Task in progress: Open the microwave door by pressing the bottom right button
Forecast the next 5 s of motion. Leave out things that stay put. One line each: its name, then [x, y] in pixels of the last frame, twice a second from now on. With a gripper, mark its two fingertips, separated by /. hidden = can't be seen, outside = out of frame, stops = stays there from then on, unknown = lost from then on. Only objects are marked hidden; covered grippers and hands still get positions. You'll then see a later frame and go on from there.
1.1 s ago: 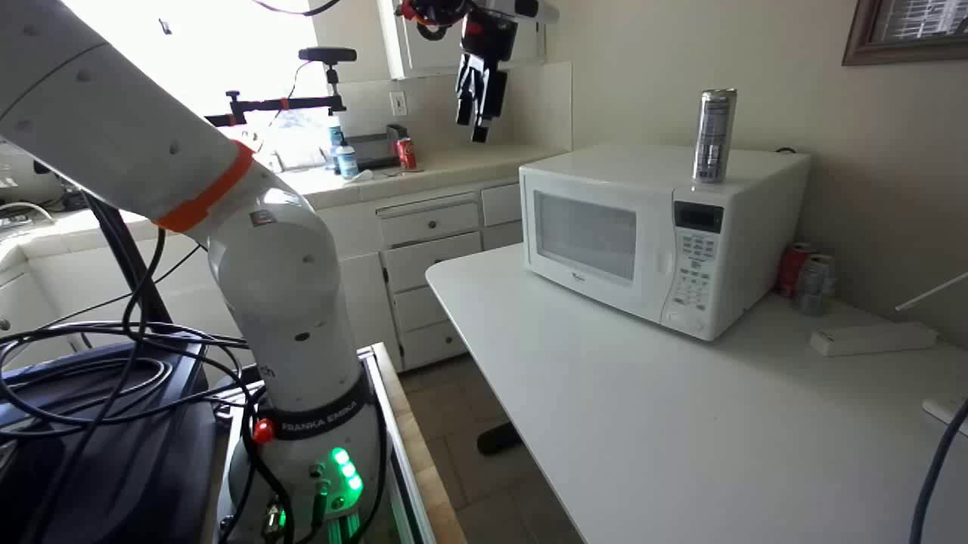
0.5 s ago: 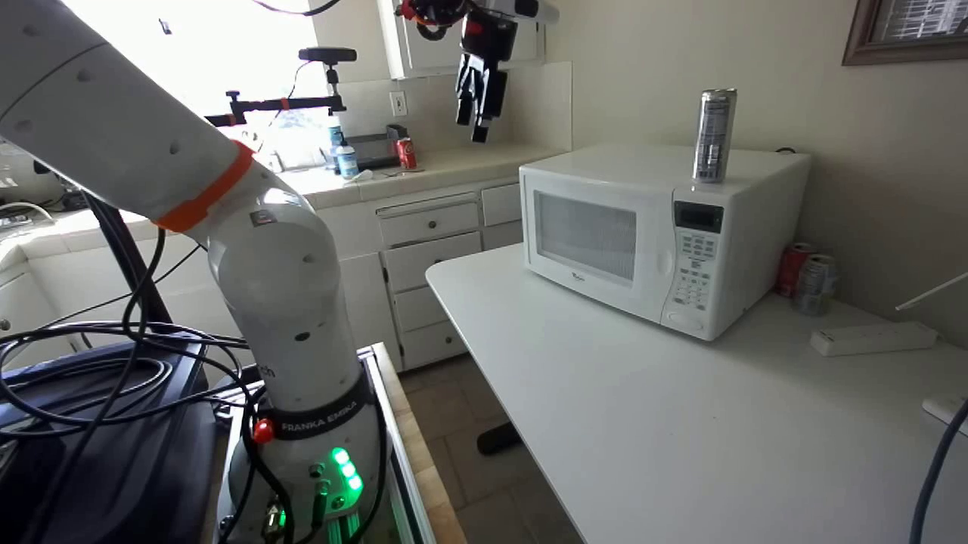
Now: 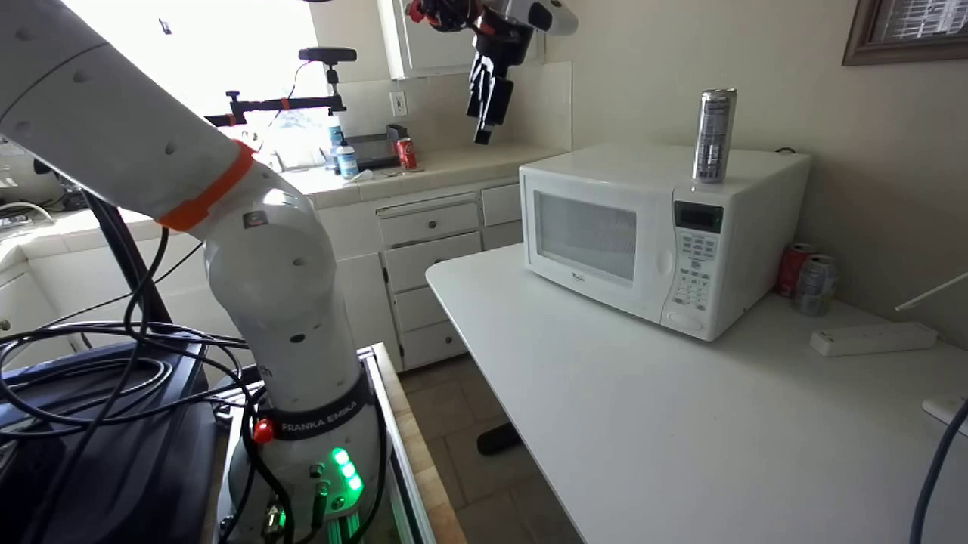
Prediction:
gripper: [480, 145]/[472, 120] [516, 213]/[515, 176] [571, 245]/[573, 228] [584, 262]/[584, 262] [592, 267]/[593, 266] [610, 287]/[609, 286] [631, 314]/[631, 314] [656, 333]/[656, 332] [657, 333]/[657, 333] [665, 327]/[665, 327] [663, 325]/[663, 324]

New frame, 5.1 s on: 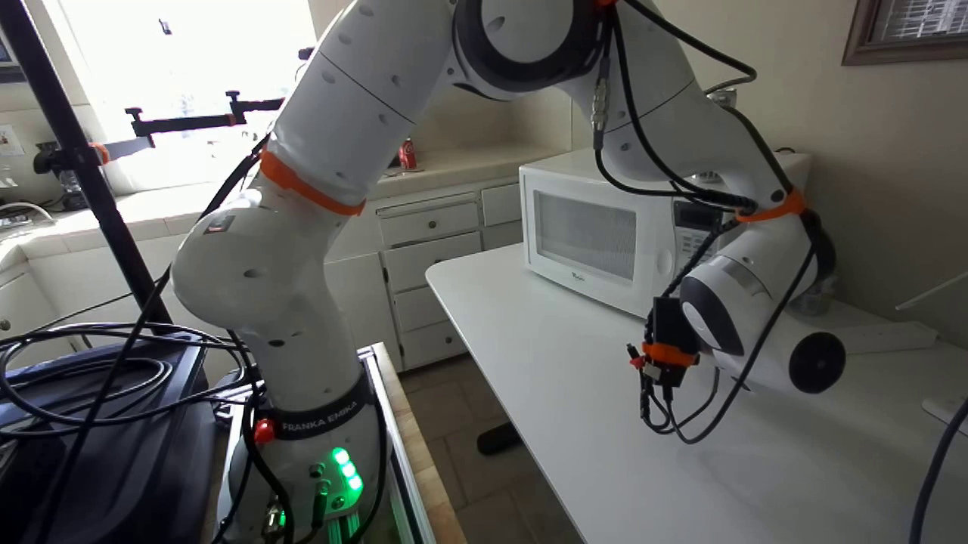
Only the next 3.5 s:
white microwave door: [591, 237] [591, 237] [591, 237] [591, 237] [586, 239] [560, 246] [510, 253] [474, 248]
gripper: [663, 325]/[663, 325] [671, 325]/[671, 324] [674, 322]/[674, 322] [674, 322]/[674, 322] [675, 322]/[675, 322] [675, 321]/[675, 321] [656, 337]/[656, 337] [660, 347]/[657, 333]

